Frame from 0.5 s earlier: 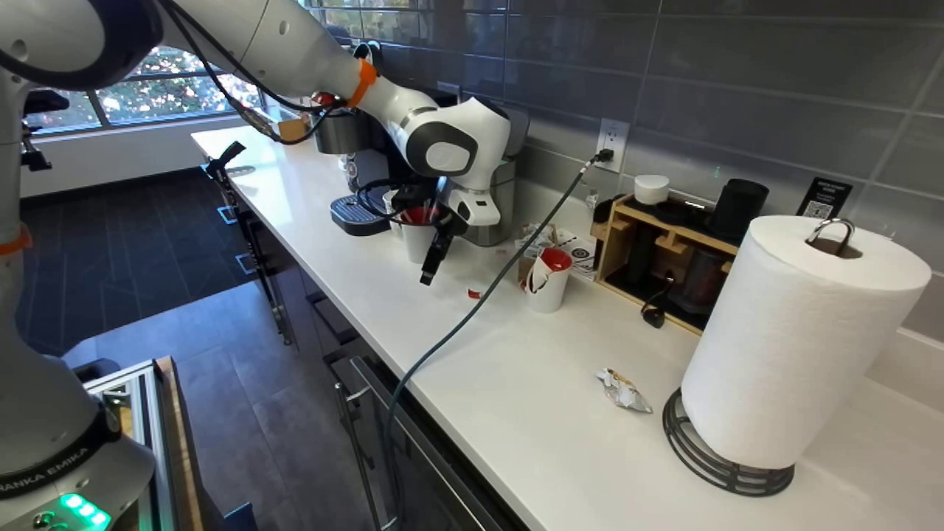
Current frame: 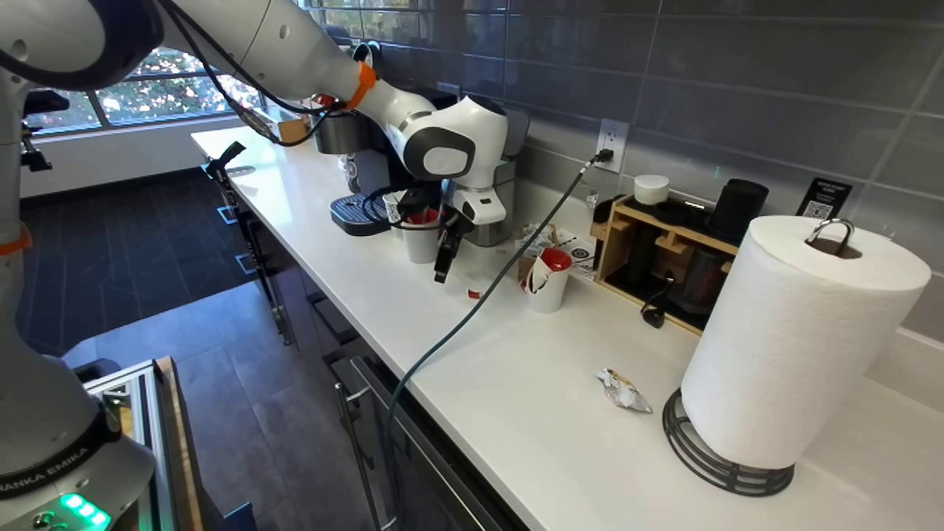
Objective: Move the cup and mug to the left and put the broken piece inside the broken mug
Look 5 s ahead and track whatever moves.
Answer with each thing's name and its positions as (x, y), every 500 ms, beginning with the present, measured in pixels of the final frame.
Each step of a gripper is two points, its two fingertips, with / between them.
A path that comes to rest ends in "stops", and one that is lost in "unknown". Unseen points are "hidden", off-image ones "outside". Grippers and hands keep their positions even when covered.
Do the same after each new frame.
small red broken mug piece: (474, 294) (474, 294) (474, 294) (474, 294) (474, 292) (465, 274) (480, 240) (508, 228) (531, 236) (503, 241) (512, 236)
gripper: (440, 282)/(449, 258) (458, 289)/(464, 263) (466, 301)/(471, 275) (464, 303)/(467, 289) (464, 296)/(464, 293) (461, 276)/(462, 274) (465, 241)/(466, 238) (500, 231)/(501, 228) (532, 239)/(534, 237) (499, 244)/(501, 242) (480, 217)/(482, 214)

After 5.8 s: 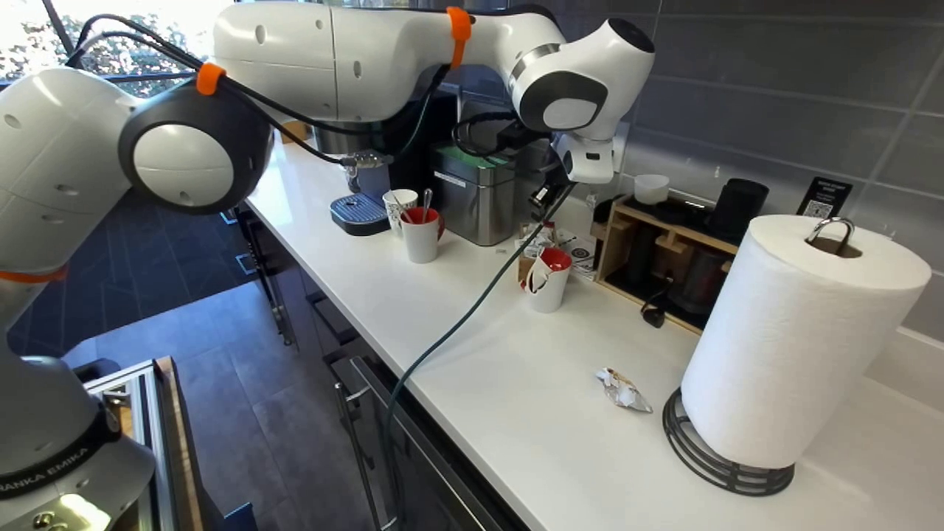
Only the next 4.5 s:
small red broken mug piece: (546, 223) (547, 242) (551, 259) (555, 264) stops
gripper: (536, 221)/(539, 219) (540, 242)/(543, 240) (538, 256)/(542, 254) (535, 260)/(539, 258) (531, 260)/(539, 257) (524, 257)/(548, 246) (531, 233)/(560, 216) (530, 223)/(546, 195) (494, 236)/(500, 198) (429, 231)/(449, 186)

